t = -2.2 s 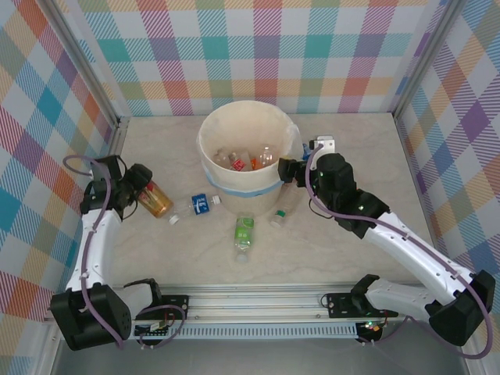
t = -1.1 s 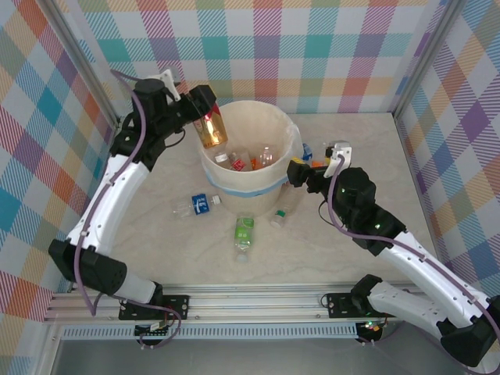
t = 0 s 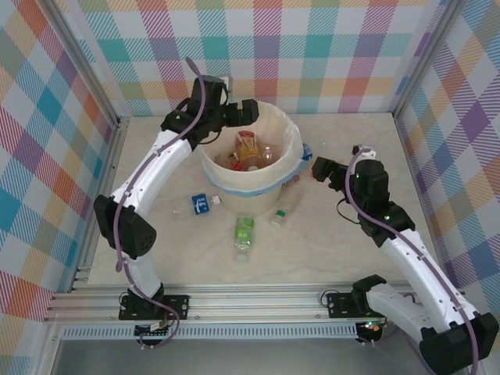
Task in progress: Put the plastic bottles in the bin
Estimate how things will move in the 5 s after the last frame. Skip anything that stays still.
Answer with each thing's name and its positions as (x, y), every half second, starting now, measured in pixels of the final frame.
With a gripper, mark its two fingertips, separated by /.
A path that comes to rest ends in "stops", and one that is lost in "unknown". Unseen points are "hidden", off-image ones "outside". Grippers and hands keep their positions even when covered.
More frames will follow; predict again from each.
clear bottle with orange and white label: hidden (355, 187) (355, 187) (355, 187) (355, 188) (355, 188) (346, 173) (316, 121) (270, 109) (251, 152) (229, 156)
robot's left gripper: (225, 111)/(253, 109) (206, 122)/(234, 118) (194, 154)/(219, 147) (184, 174)/(210, 166) (179, 184)/(205, 175) (168, 194)/(191, 180) (167, 199)/(188, 183) (169, 204)/(187, 186) (166, 208)/(183, 189) (167, 215)/(184, 195) (180, 222)/(191, 197)
robot's right gripper: (320, 159)/(346, 167) (334, 170)/(359, 182) (342, 177)/(368, 184) (342, 181)/(367, 186) (345, 185)/(362, 187) (348, 186)/(363, 189) (340, 166)/(353, 170) (303, 123)/(317, 121) (257, 117)/(270, 112) (236, 130)/(257, 118) (250, 139)/(276, 125)

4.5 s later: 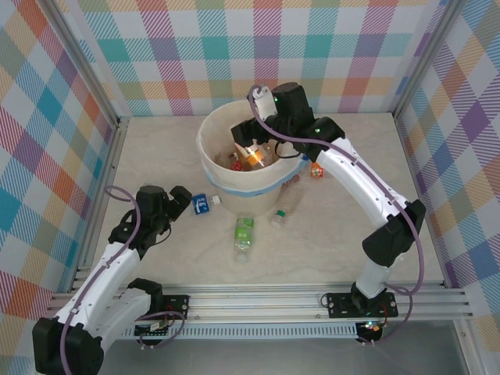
clear bottle with orange and white label: (251, 152) (229, 156) (220, 158) stops
clear bottle with blue label: (195, 205) (195, 205) (195, 205) (195, 205) (196, 205) (188, 201) (173, 183) (155, 148) (188, 107) (241, 114) (260, 143)
robot's left gripper: (167, 215)/(184, 194) (180, 222)/(191, 197) (190, 218)/(192, 191) (194, 221)/(191, 195) (194, 214)/(193, 199) (186, 206)/(189, 192) (171, 195)/(175, 181) (148, 148)/(158, 137) (183, 103)/(196, 98) (237, 108)/(251, 106) (257, 136)/(271, 135)
robot's right gripper: (236, 130)/(257, 118) (249, 139)/(275, 125) (266, 155)/(292, 142) (268, 162)/(294, 151) (268, 162)/(294, 151) (268, 163)/(295, 152) (268, 164)/(294, 154) (270, 160)/(297, 152) (273, 162)/(300, 154) (276, 164)/(303, 156) (278, 164)/(305, 157)

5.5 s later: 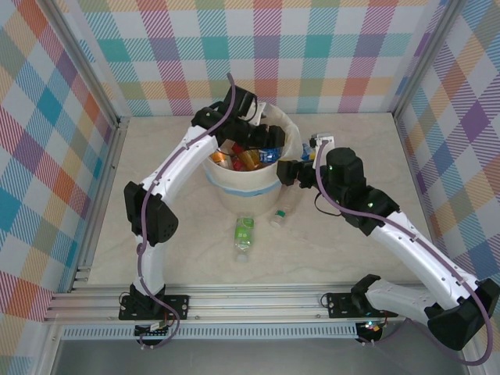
white bin with liner: (249, 156) (250, 156) (250, 157) (251, 156) (251, 156) (251, 156) (249, 157) (241, 161) (238, 161) (240, 161) (243, 159)
clear bottle with orange and white label: (220, 159) (220, 159) (220, 159) (221, 159) (222, 160) (222, 159) (220, 160) (210, 165) (209, 165) (210, 165) (214, 163)
clear bottle with blue label: (270, 150) (273, 152) (273, 153) (273, 152) (273, 154) (271, 157) (269, 157) (264, 158) (262, 158) (264, 158) (267, 158)
clear bottle with dark green band: (285, 205) (285, 205) (285, 205) (285, 205) (287, 212) (290, 216) (294, 216) (298, 209) (284, 169) (248, 134) (225, 139)
robot's left gripper: (265, 145)/(283, 143) (263, 142)/(285, 141) (260, 141)/(282, 141) (273, 131)/(293, 129) (275, 141)/(296, 137) (258, 137)/(281, 134) (236, 142)/(259, 139) (184, 145)/(210, 136) (163, 155)/(186, 139) (148, 173)/(169, 153) (172, 181)/(190, 161)
robot's right gripper: (281, 161)/(309, 156) (297, 169)/(324, 173) (298, 187)/(321, 197) (287, 189)/(307, 202) (294, 194)/(313, 209) (293, 197)/(306, 208) (299, 190)/(312, 198) (301, 182)/(314, 183) (285, 141)/(296, 134) (243, 103)/(254, 97) (216, 108)/(229, 107)

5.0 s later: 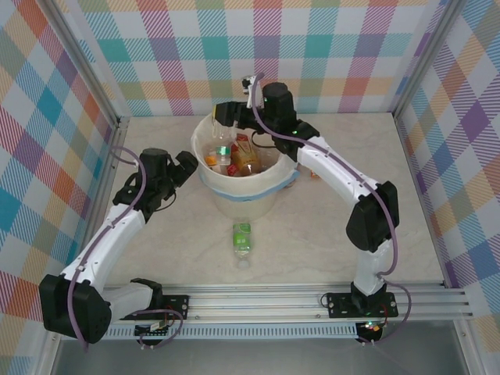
clear bottle with dark green band: (223, 140) (229, 154) (222, 159) stops
bottle with light green label: (242, 241) (242, 241) (242, 241) (242, 241) (245, 241) (248, 241) (242, 241) (229, 238) (192, 211) (189, 149) (218, 135)
robot's left gripper: (173, 181)/(191, 161) (173, 181)/(191, 160) (176, 200)/(197, 182) (197, 232)/(222, 222) (219, 241)/(246, 239) (230, 238)/(257, 239) (229, 239)/(256, 241) (226, 237)/(241, 238) (182, 219)/(197, 214) (170, 142)/(185, 137) (219, 126)/(234, 124)
robot's right gripper: (215, 109)/(228, 108) (213, 118)/(230, 118) (225, 122)/(245, 115) (265, 153)/(288, 143) (290, 171)/(316, 170) (292, 170)/(318, 171) (292, 171)/(318, 172) (291, 171)/(317, 172) (290, 166)/(317, 167) (293, 163)/(320, 166) (300, 159)/(326, 165)

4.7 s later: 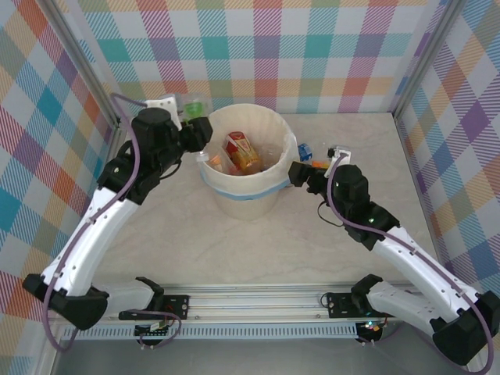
white bin with liner: (245, 159) (245, 159) (242, 159) (236, 159) (230, 160) (228, 160) (228, 160) (228, 160) (228, 160) (234, 159) (237, 159)
gold and red label bottle: (243, 153) (243, 155) (239, 156) (232, 156) (225, 157) (223, 157) (223, 157) (223, 158) (223, 159) (231, 159) (234, 159)
clear bottle with orange and white label: (216, 162) (216, 162) (213, 163) (207, 164) (200, 165) (198, 166) (198, 166) (198, 166) (198, 166) (205, 166) (207, 165)
clear bottle with blue label: (269, 156) (269, 156) (266, 157) (260, 157) (255, 158) (253, 158) (253, 158) (253, 158) (253, 159) (259, 158) (262, 158)
clear bottle with dark green band: (221, 160) (221, 160) (217, 161) (210, 161) (204, 162) (202, 162) (202, 162) (202, 162) (202, 162) (208, 162) (210, 162)
bottle with light green label: (196, 125) (229, 140) (241, 145) (238, 146) (236, 146) (235, 146) (235, 146) (235, 146) (235, 146) (241, 145) (244, 144)
brown label bottle: (286, 175) (286, 175) (286, 175) (286, 175) (286, 175) (285, 173) (296, 136) (263, 133) (218, 141) (223, 148) (226, 148)
robot's left gripper: (189, 125)/(205, 122) (228, 125)/(244, 124) (222, 124)/(250, 126) (193, 127)/(221, 121) (186, 126)/(214, 119) (114, 153)/(140, 131) (131, 180)/(154, 159) (154, 190)/(173, 169) (160, 189)/(178, 168) (167, 190)/(185, 169) (172, 191)/(191, 171)
robot's right gripper: (295, 162)/(322, 165) (302, 159)/(327, 166) (308, 157)/(332, 165) (294, 166)/(315, 171) (273, 167)/(293, 169) (274, 176)/(290, 178) (288, 151)/(302, 153) (251, 127)/(265, 122) (226, 140)/(249, 131) (304, 123)/(331, 129) (313, 162)/(336, 157)

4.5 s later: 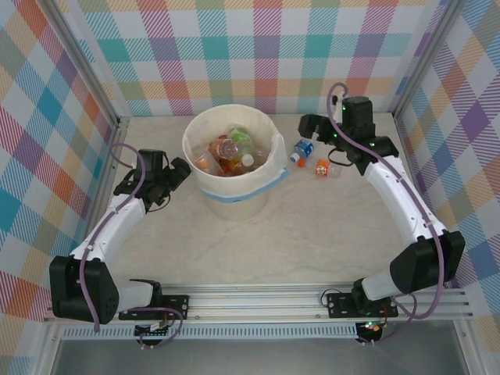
white bin with liner: (234, 159) (237, 159) (239, 159) (242, 158) (244, 158) (247, 157) (252, 157) stops
gold and red label bottle: (231, 159) (234, 159) (237, 159) (239, 158) (242, 158) (245, 158) (249, 158) stops
clear bottle with orange and white label: (205, 166) (207, 165) (209, 165) (211, 165) (213, 164) (217, 164) (222, 163) stops
clear bottle with blue label: (259, 158) (262, 158) (264, 157) (267, 157) (269, 156) (272, 156) (277, 155) (278, 155) hidden hidden hidden
clear bottle with dark green band: (208, 162) (210, 162) (213, 162) (215, 162) (217, 161) (221, 161) (225, 160) stops
bottle with light green label: (241, 145) (244, 144) (246, 144) (248, 144) (250, 143) (254, 143) (258, 142) stops
brown label bottle: (223, 148) (226, 148) (229, 148) (232, 148) (234, 148) (238, 147) (241, 147) stops
bottle with orange cap and label: (321, 168) (321, 168) (322, 168) (322, 169) (324, 172) (325, 165) (312, 139) (290, 122) (284, 129) (279, 135) (277, 138)
robot's left gripper: (167, 190)/(185, 170) (172, 191)/(191, 171) (173, 191)/(192, 171) (173, 191)/(192, 171) (177, 191)/(195, 172) (180, 191)/(199, 172) (187, 192)/(206, 174) stops
robot's right gripper: (302, 123)/(329, 128) (313, 161)/(337, 157) (312, 166)/(329, 154) (314, 181)/(329, 170) (316, 187)/(327, 181) (318, 182)/(330, 176) (311, 147)/(324, 140) (270, 129)/(281, 117) (257, 135)/(272, 120) (276, 119)/(300, 106) (311, 116)/(336, 124)

